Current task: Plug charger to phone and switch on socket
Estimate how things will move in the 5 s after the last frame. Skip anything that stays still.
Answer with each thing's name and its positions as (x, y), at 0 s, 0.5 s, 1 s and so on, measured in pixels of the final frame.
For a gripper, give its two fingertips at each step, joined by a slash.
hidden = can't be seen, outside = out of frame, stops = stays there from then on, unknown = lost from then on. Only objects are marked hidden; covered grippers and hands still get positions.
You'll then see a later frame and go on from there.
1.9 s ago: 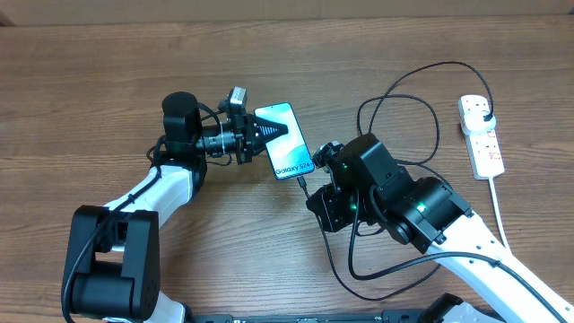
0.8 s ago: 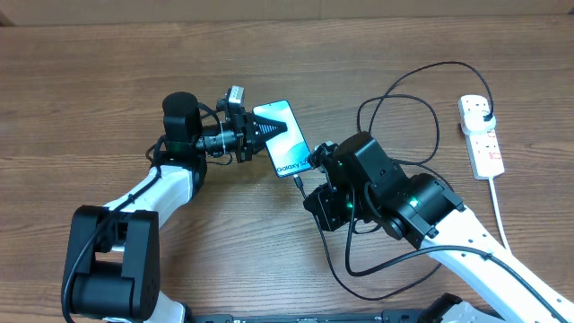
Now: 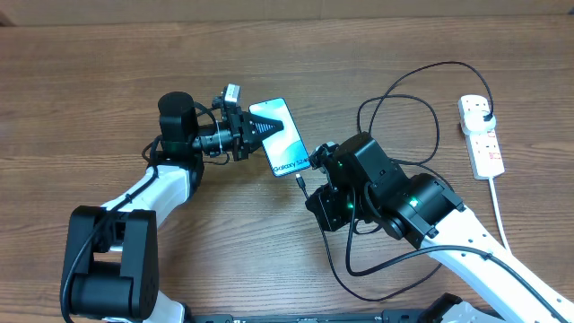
robot's right gripper: (311, 204)/(311, 204) (310, 202)/(310, 202) (310, 202)/(310, 202) (309, 202)/(310, 202) (309, 202)/(309, 202) (309, 201)/(309, 201) (309, 201)/(309, 201) (308, 202)/(308, 202) (307, 200)/(307, 200) (298, 196)/(307, 191) (299, 202)/(310, 196)

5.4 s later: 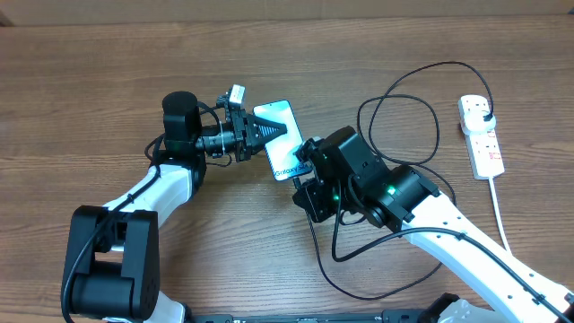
Galaxy smartphone with blue screen: (283, 140) (280, 138) (282, 134) (293, 142) (311, 155) (318, 127) (314, 104) (306, 133) (299, 161) (292, 153) (299, 164)
black charger cable plug: (297, 183) (293, 182) (290, 181) (291, 192) (305, 204) (321, 176) (320, 151) (306, 173) (291, 196) (292, 186) (295, 203)
robot's left gripper: (285, 129)/(285, 129) (284, 128)/(284, 128) (285, 120)/(285, 120) (299, 128)/(299, 128) (324, 150)/(324, 150) (321, 113)/(321, 113) (315, 101)/(315, 101) (302, 157)/(302, 157) (303, 153)/(304, 153) (295, 143)/(295, 143) (303, 160)/(306, 159)
robot's right gripper: (298, 196)/(300, 195) (295, 193)/(295, 193) (288, 186)/(288, 186) (279, 193)/(295, 185) (353, 193)/(402, 173) (390, 202)/(443, 190) (391, 191)/(442, 182) (391, 192)/(442, 183) stops

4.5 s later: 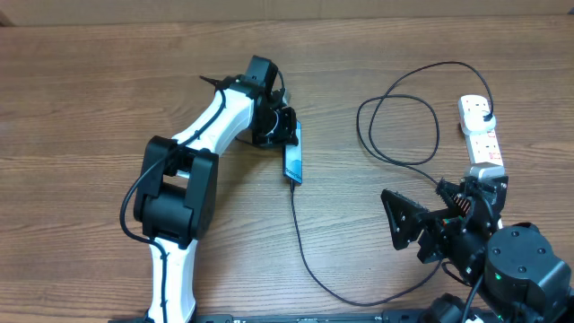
Galaxy smartphone with blue screen: (292, 153) (299, 164) stops
black charger cable plug: (292, 186) (295, 203) stops
robot's left gripper: (295, 143)/(295, 143) (303, 160)/(306, 159) (302, 164)/(311, 160) (299, 164)/(315, 156) (283, 161)/(306, 149) (263, 161)/(298, 146) (222, 167)/(265, 159) (166, 188)/(219, 180) (142, 200)/(198, 188) (114, 208)/(169, 186) (69, 249)/(122, 217)
robot's right gripper: (388, 193)/(438, 184) (388, 194)/(439, 186) (388, 195)/(439, 187) (388, 196)/(439, 188) (388, 197)/(439, 189) (389, 197)/(441, 190) (426, 182)/(426, 182) (501, 174)/(501, 174) (506, 149)/(506, 149) (504, 139)/(504, 139) (501, 137)/(502, 137)

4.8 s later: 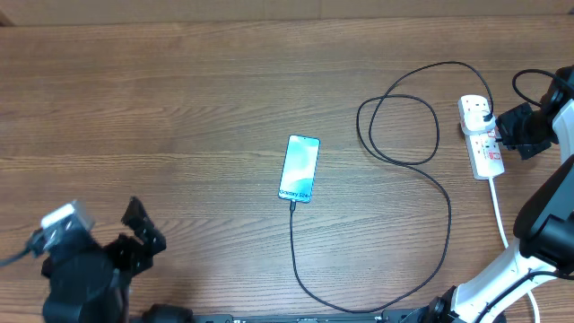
robot's left gripper: (82, 232)/(137, 202) (51, 277)/(103, 243) (49, 283)/(99, 250) (49, 283)/(99, 250) (38, 311)/(86, 280) outside/(105, 293) outside/(105, 293) outside/(105, 292) (81, 249)/(127, 226) (132, 188)/(172, 176) (146, 187)/(192, 182)
robot's right gripper: (500, 140)/(500, 140) (497, 138)/(497, 138) (495, 134)/(495, 134) (489, 136)/(489, 136) (512, 110)/(512, 110) outside outside outside outside outside outside

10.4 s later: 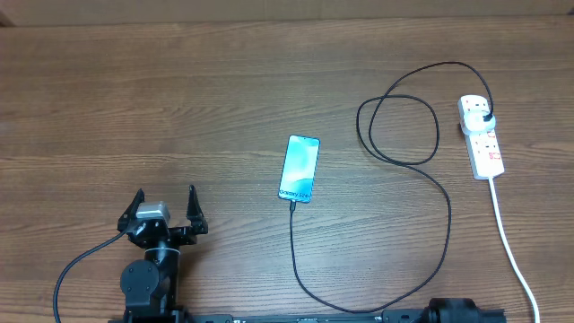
robot's right gripper: outside (520, 273)/outside (434, 178)/(480, 170) (412, 177)/(453, 173) (409, 180)/(448, 180) (410, 180)/(449, 180) (410, 180)/(450, 180) (408, 182)/(456, 177) stops

